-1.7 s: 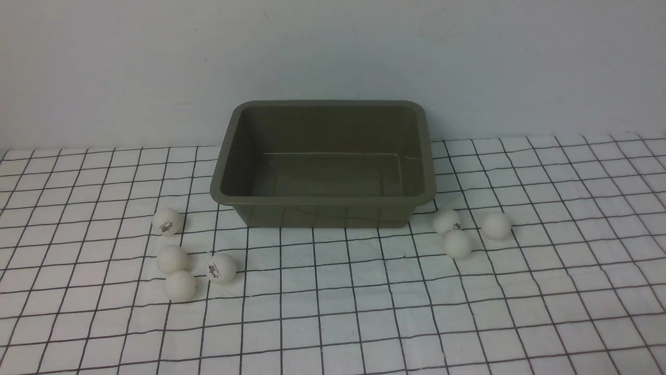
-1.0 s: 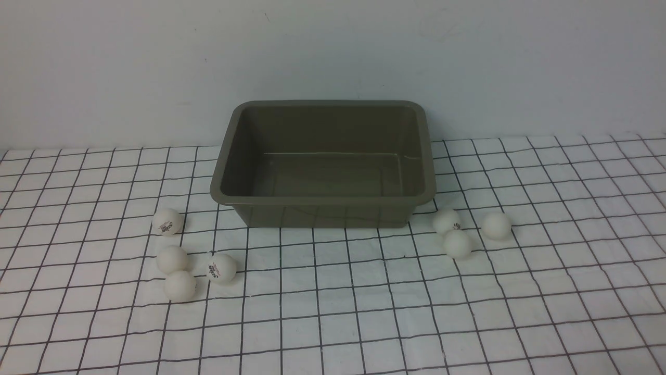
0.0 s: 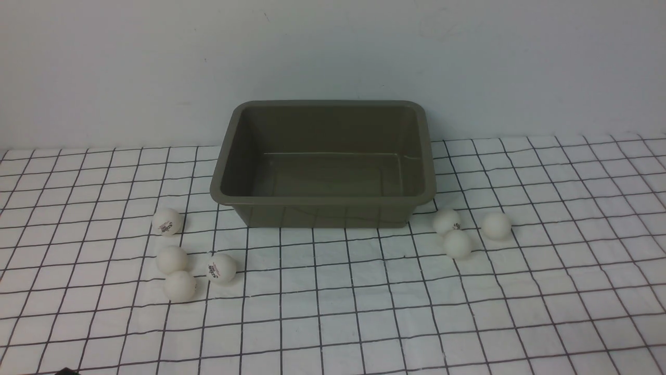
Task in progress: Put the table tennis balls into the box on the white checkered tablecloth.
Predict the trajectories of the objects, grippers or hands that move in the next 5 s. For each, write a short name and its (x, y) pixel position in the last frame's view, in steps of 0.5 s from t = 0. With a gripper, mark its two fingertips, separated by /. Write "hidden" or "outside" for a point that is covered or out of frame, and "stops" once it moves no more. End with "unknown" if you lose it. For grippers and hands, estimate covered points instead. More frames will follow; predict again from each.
white table tennis ball: (496, 226) (496, 226) (496, 226) (496, 226) (496, 226) (496, 226) (496, 226) (496, 226) (496, 204) (495, 168) (415, 142)
robot's left gripper: outside (67, 362)/(67, 361) (11, 271)/(11, 271) (70, 209)/(70, 209) (74, 208)/(74, 208) (100, 225)/(105, 226) (101, 216)/(127, 222) (108, 221)/(133, 228) stops
robot's right gripper: outside outside outside (622, 144)/(622, 144) (606, 159)/(606, 159) (535, 182)/(537, 181) (497, 185)/(531, 175) (486, 221)/(518, 213) (478, 224)/(506, 216) (487, 215)/(508, 209) (386, 112)/(408, 103)

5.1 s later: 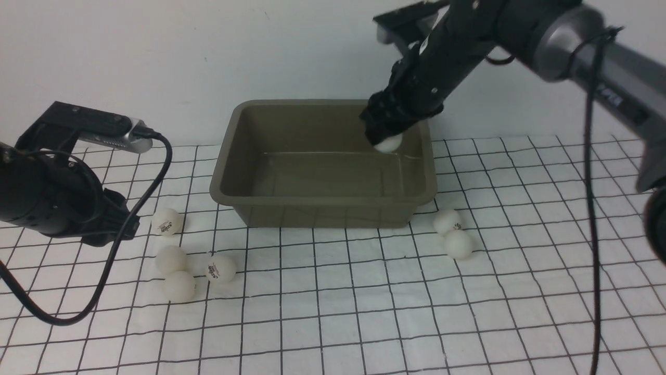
white table tennis ball: (388, 139) (370, 183) (348, 163) (335, 152) (341, 155) (358, 154) (373, 151) (365, 152) (354, 154) stops
white table tennis ball: (458, 244) (458, 244) (458, 244) (458, 244) (458, 244) (458, 244) hidden hidden hidden (339, 170) (324, 163)
robot's right gripper: (369, 144)/(389, 134) (366, 134)/(396, 119) (465, 131)/(504, 112) (466, 230)/(502, 213) (449, 250)/(482, 234) (440, 255)/(472, 240) (453, 251)/(476, 240) (388, 123)/(412, 114) (366, 157)/(392, 143) (400, 84)/(430, 65) (503, 101)/(539, 82)

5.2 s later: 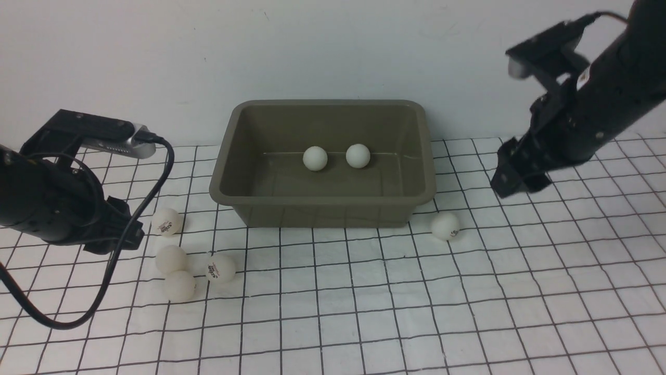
white table tennis ball: (314, 158) (301, 152) (303, 153) (310, 154) stops
white table tennis ball: (445, 225) (445, 225) (445, 225) (445, 226) (445, 229) (444, 231) hidden hidden (378, 176) (374, 168) (366, 170)
robot's left gripper: (113, 232)/(138, 238) (116, 231)/(141, 237) (116, 231)/(141, 237) (116, 231)/(141, 237) (116, 231)/(141, 237) (116, 231)/(141, 237) (116, 231)/(141, 238) (116, 231)/(141, 237) (116, 219)/(141, 225) (124, 208)/(150, 213) (144, 202)/(178, 207)
robot's right gripper: (505, 172)/(536, 152) (477, 216)/(502, 195) (453, 226)/(474, 205) (441, 222)/(461, 201) (433, 235)/(452, 216) (443, 244)/(457, 229) (475, 152)/(495, 134) (386, 140)/(405, 123) (367, 157)/(391, 140) (369, 92)/(396, 73) outside

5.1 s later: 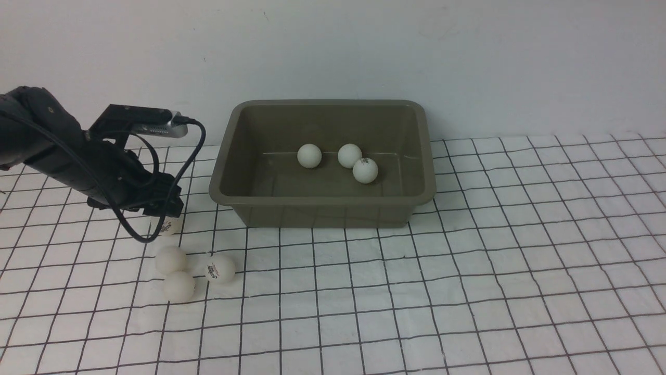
white table tennis ball: (365, 170) (353, 179) (342, 181) (332, 181) (329, 187) (322, 191) (320, 191) stops
white table tennis ball: (168, 222) hidden hidden (146, 133) (250, 134) (275, 176) (282, 187) (289, 196) (296, 203) stops
robot's left gripper: (146, 203)/(179, 207) (155, 220)/(187, 224) (168, 219)/(189, 221) (144, 128)/(168, 131) (264, 134)/(285, 143) (273, 162)/(294, 175) (261, 153)/(293, 172) (171, 106)/(212, 123) (150, 226)/(187, 240) (159, 230)/(195, 242) (158, 246)/(193, 259)

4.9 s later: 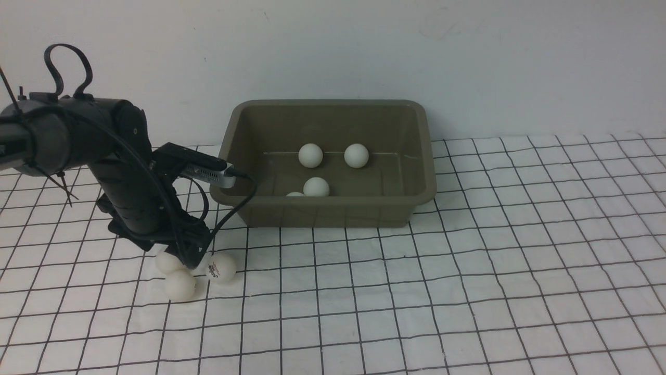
white table tennis ball: (172, 260) (172, 260) (169, 259) (157, 257) (153, 184) (232, 149) (267, 157) (271, 165) (267, 150) stops
robot's left gripper: (158, 245)/(193, 258) (161, 246)/(192, 257) (166, 245)/(187, 253) (155, 243)/(177, 252) (131, 185)/(155, 195) (228, 124)/(250, 134) (267, 137)/(288, 148) (267, 121)/(298, 137) (174, 105)/(204, 117) (164, 235)/(191, 247) (176, 264)/(202, 278)

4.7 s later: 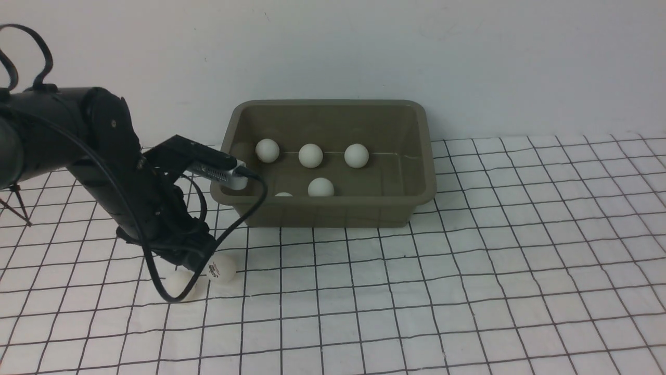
white table tennis ball: (283, 204) (288, 203) (294, 203) (295, 203) (295, 203) (312, 204) (334, 204) (356, 205) hidden hidden hidden
white table tennis ball: (180, 285) hidden hidden hidden hidden hidden hidden (265, 168) (262, 185) hidden hidden
robot's left gripper: (173, 248)/(199, 261) (174, 269)/(202, 283) (170, 282)/(196, 297) (155, 282)/(178, 295) (141, 130)/(170, 143) (242, 138)/(265, 150) (257, 130)/(286, 149) (180, 125)/(212, 141) (185, 219)/(215, 232) (213, 262)/(238, 273) (218, 266)/(243, 278)

